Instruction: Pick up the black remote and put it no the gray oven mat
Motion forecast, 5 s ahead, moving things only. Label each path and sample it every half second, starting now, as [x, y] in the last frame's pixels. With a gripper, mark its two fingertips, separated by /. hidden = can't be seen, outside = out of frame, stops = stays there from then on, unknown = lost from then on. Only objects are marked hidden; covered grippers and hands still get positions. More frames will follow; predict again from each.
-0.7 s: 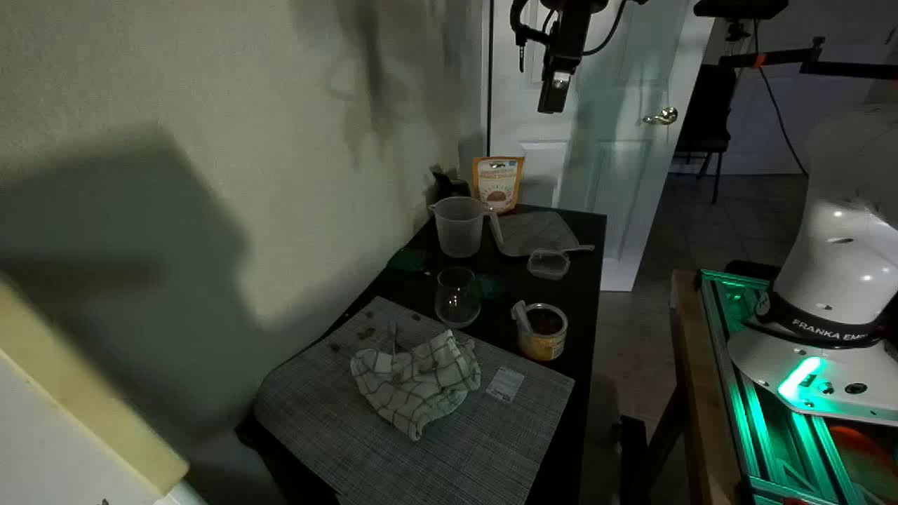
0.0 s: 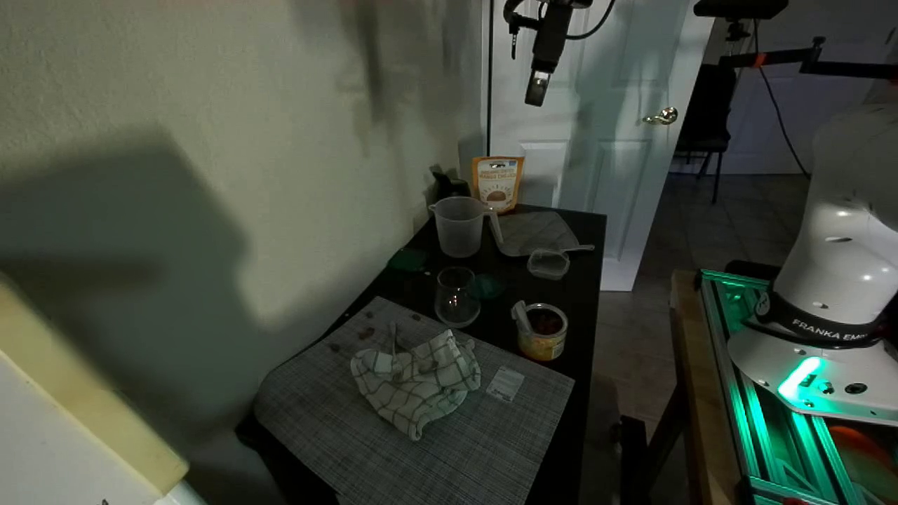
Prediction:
gripper: [532, 98]/[533, 106] [507, 74]/[499, 99] [494, 77]/[479, 101] [495, 102]/[474, 124] [491, 139]/[474, 162] [488, 140]/[471, 163] [488, 140]/[471, 163] [483, 137]/[467, 161] [466, 149]/[453, 174] [454, 153]/[441, 179] [446, 164]/[436, 184]

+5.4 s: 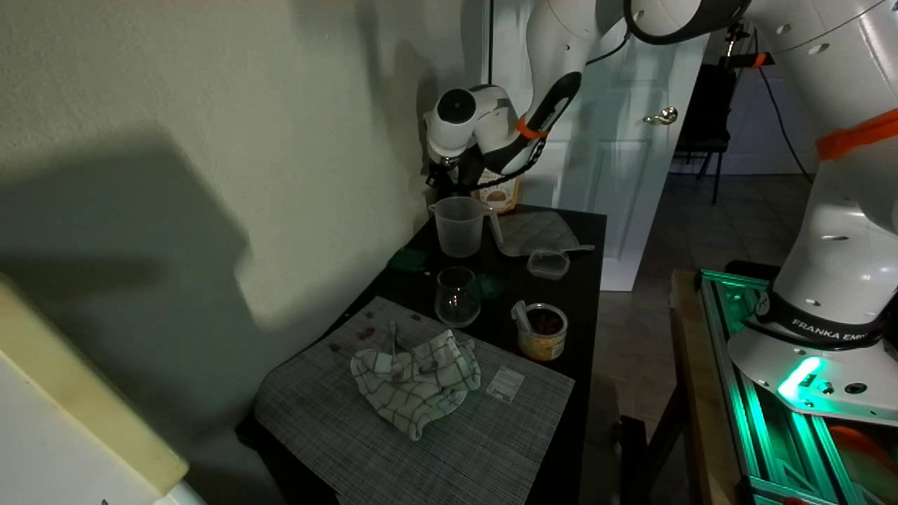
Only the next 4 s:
black remote: [445, 188] [449, 175] [448, 151] [484, 157] [545, 155] [555, 185] [547, 201] [537, 213] [526, 224]
gripper: [441, 173]/[436, 181] [442, 162]/[437, 169] [440, 129]/[435, 136] [471, 130]/[466, 138] [537, 129]/[533, 138] [547, 177]/[547, 186] [535, 192]/[536, 202] [514, 202]/[517, 211] [521, 215]/[526, 233]

